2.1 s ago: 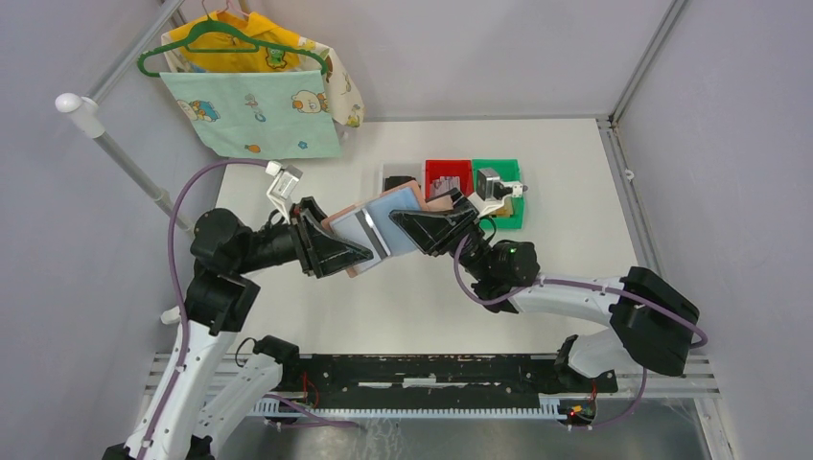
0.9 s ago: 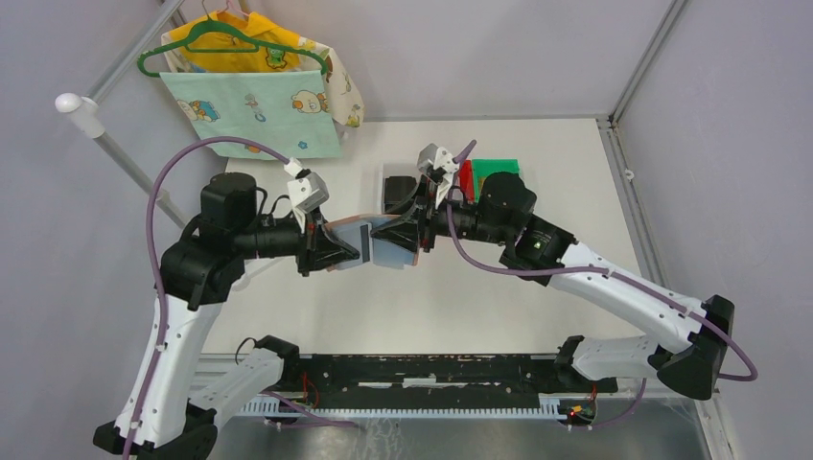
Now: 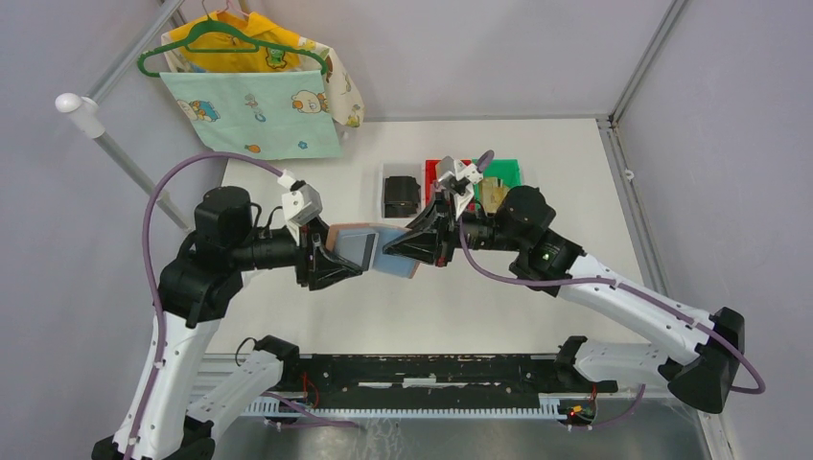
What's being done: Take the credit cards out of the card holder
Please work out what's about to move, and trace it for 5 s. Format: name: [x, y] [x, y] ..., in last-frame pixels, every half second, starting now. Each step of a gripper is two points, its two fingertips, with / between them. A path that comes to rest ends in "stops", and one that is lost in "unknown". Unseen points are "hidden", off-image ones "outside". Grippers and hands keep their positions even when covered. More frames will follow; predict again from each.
pink card holder with blue sleeves: [375, 249] [377, 250] [381, 245] [382, 233] stops
white card with black stripe: [357, 249] [362, 249] [363, 242] [365, 230] stops
robot's left gripper: [357, 246]/[363, 267] [365, 242]/[367, 259] [369, 238]/[370, 239] [372, 228]/[373, 229] [371, 225]/[372, 226] [374, 232]/[374, 233] [374, 230]/[374, 231] [373, 231]/[373, 232] [376, 235]/[377, 236] [376, 232]/[377, 233] [373, 226]/[376, 229]
robot's right gripper: [384, 247]/[384, 245] [389, 248]/[389, 246] [394, 251]/[393, 246] [429, 210]/[437, 185] [395, 238]/[398, 225] [391, 245]/[391, 235] [382, 247]/[381, 242] [378, 242]/[378, 242] [391, 246]/[391, 246] [385, 243]/[385, 239] [376, 236]/[377, 235]

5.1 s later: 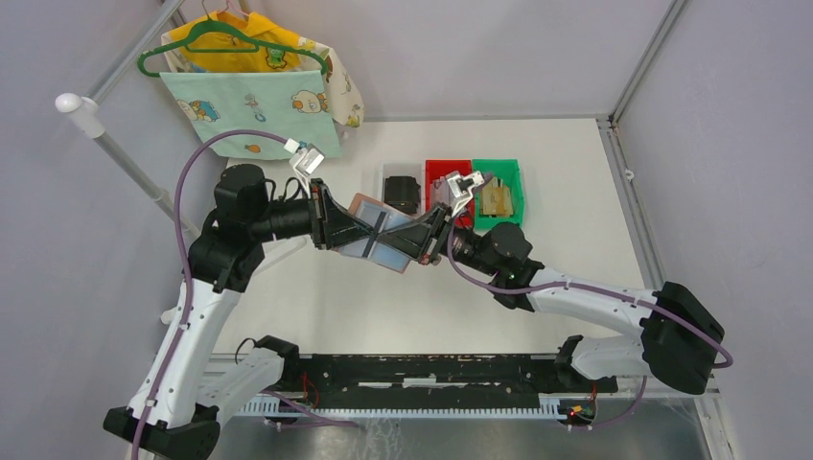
pink card holder with blue sleeves: [379, 234] [380, 245] [380, 244] [383, 243] [382, 242] [381, 243] [380, 244] [379, 245] [377, 245] [377, 251] [377, 258]
white card with black stripe: [366, 229] [377, 245] [379, 245] [388, 248] [420, 239] [462, 186] [450, 180] [446, 185] stops
robot's left gripper: [373, 227]/[376, 230] [377, 242]/[378, 246] [377, 242]/[378, 245] [377, 240]/[378, 242] [377, 238]/[378, 240] [375, 240]/[376, 242] [373, 241]/[374, 243] [371, 242]/[373, 244] [370, 243]/[371, 245] [370, 248]/[371, 251] [370, 253]/[371, 257]
robot's right gripper: [377, 235]/[377, 235] [392, 248]/[392, 248] [392, 251]/[392, 247] [390, 247]/[390, 247] [425, 244]/[425, 244] [470, 191]/[470, 191] [456, 181]/[456, 181] [444, 185]/[446, 185] [435, 163]/[457, 160] [425, 223]/[431, 197] [397, 260]/[397, 239]

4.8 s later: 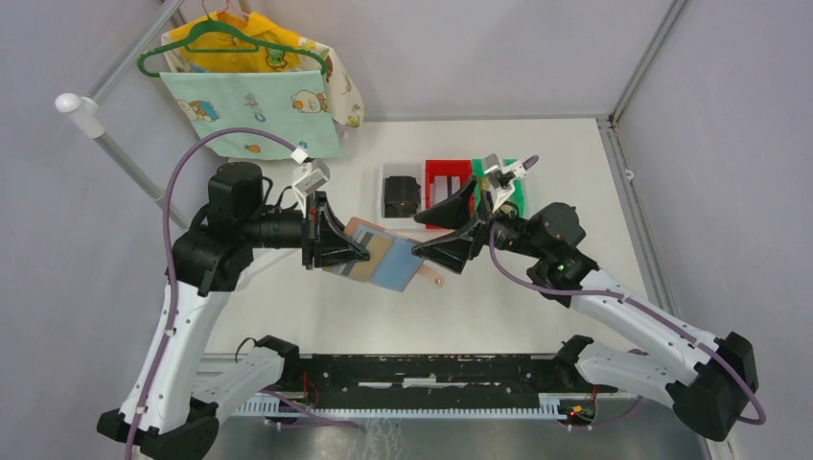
pink card holder with blue sleeves: [377, 254] [377, 262] [383, 259] [384, 262] [383, 263] [381, 262] [383, 269] [380, 280] [378, 284] [378, 280] [383, 275]
robot's right gripper: [412, 248]/[415, 217] [390, 266]/[389, 261] [392, 263]/[392, 263] [394, 259]/[394, 259] [393, 260]/[393, 260] [389, 264]/[390, 257] [383, 269]/[381, 259] [386, 276]/[385, 242] [381, 281]/[381, 245] [385, 276]/[385, 272] [393, 273]/[393, 273]

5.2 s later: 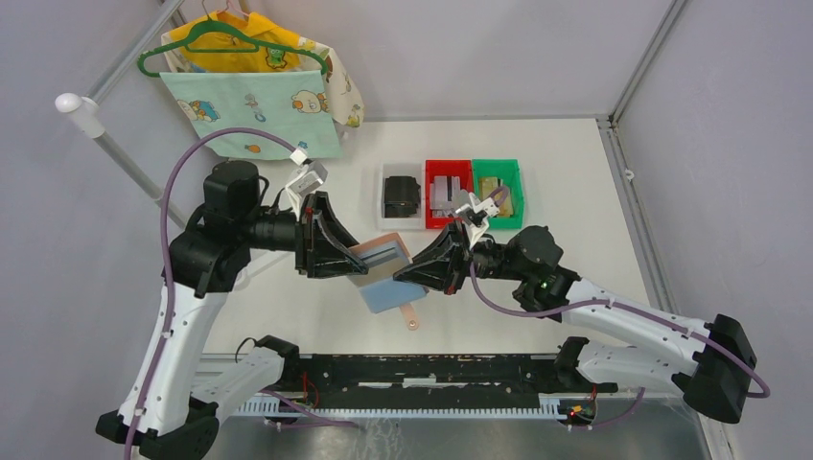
robot's left gripper: [369, 255]/[369, 268] [373, 255]/[372, 261] [369, 254]/[370, 260] [372, 259]/[371, 266] [373, 260]/[372, 266] [374, 256]/[373, 262] [367, 266]/[366, 277] [367, 276]/[366, 282] [368, 266]/[368, 268] [369, 255]/[369, 256] [373, 251]/[373, 253]
robot's right gripper: [394, 272]/[394, 272] [396, 274]/[396, 274] [396, 279]/[396, 279] [396, 279]/[396, 279] [398, 282]/[398, 282] [395, 286]/[395, 286] [391, 285]/[391, 285] [384, 285]/[384, 282] [395, 290]/[393, 268] [421, 284]/[430, 241] [411, 268]/[421, 222]

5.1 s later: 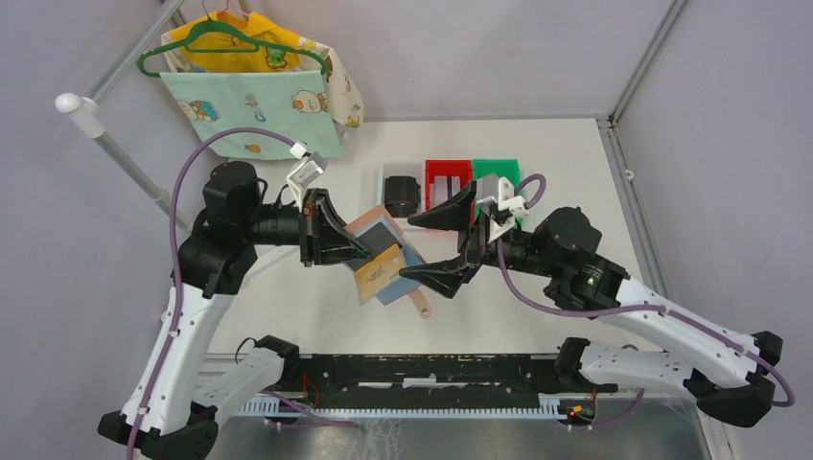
pink card holder with blue sleeves: [384, 255] [386, 253] [382, 257] [387, 265] [390, 273] [384, 284] [384, 273] [385, 253] stops
robot's left gripper: [374, 252]/[374, 253] [372, 249]/[372, 251] [373, 253]/[373, 255] [374, 259]/[374, 267] [373, 273]/[372, 283] [371, 284]/[371, 289] [374, 273]/[374, 274] [378, 254]/[378, 255] stops
robot's right gripper: [400, 268]/[408, 221] [440, 282]/[450, 231] [384, 269]/[392, 233] [386, 260]/[386, 260] [383, 268]/[383, 268] [379, 281]/[379, 281] [385, 267]/[392, 239] [401, 253]/[407, 233] [397, 244]/[406, 225] [407, 242]/[414, 226] [390, 267]/[393, 256]

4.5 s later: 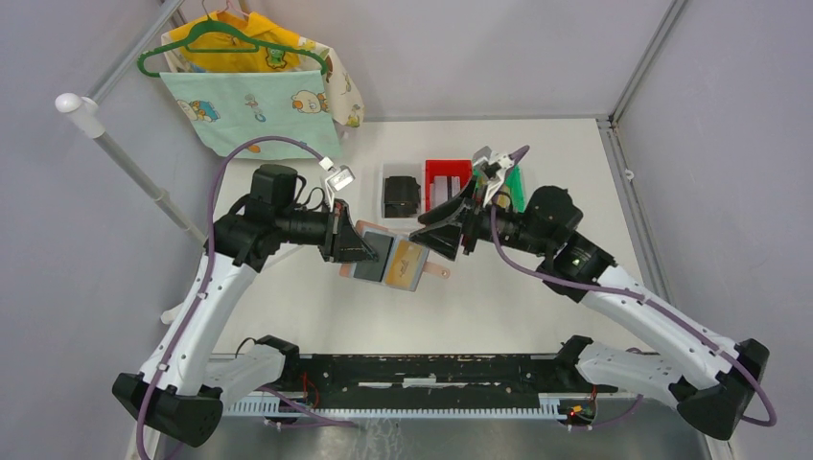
pink card holder with blue sleeves: [385, 255] [383, 252] [383, 250] [381, 249] [379, 247] [376, 247] [373, 249] [374, 254] stops
robot's right gripper: [410, 235]/[418, 218] [391, 267]/[394, 256] [386, 261]/[387, 255] [385, 262]/[386, 256] [385, 260]/[387, 254] [380, 253]/[383, 246] [377, 252]/[378, 249] [378, 249]/[378, 249] [384, 258]/[383, 252] stops

